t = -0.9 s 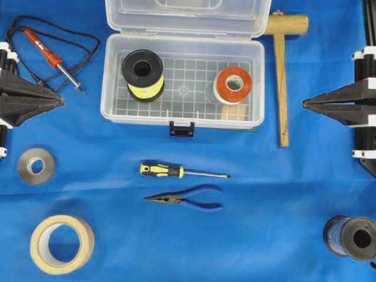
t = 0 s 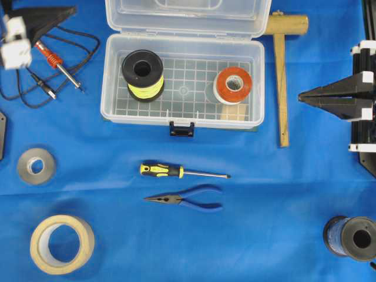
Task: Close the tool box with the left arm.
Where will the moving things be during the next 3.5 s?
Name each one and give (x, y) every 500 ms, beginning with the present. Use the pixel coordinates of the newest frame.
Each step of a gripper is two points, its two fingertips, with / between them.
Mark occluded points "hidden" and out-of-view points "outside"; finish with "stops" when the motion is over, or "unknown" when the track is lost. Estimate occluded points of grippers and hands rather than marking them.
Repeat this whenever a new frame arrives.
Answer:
clear plastic tool box lid: (189, 12) (189, 12) (189, 12) (189, 12) (189, 13) (189, 22) (186, 46) (183, 69)
left gripper: (76, 8)/(76, 12) outside outside outside outside (139, 7)/(137, 40) (100, 41)/(96, 81) (62, 73)/(55, 120)
right gripper: (298, 96)/(298, 99) (296, 96)/(296, 99) (293, 97)/(293, 100) (291, 97)/(291, 100) (291, 97)/(291, 100) (291, 97)/(291, 100) stops

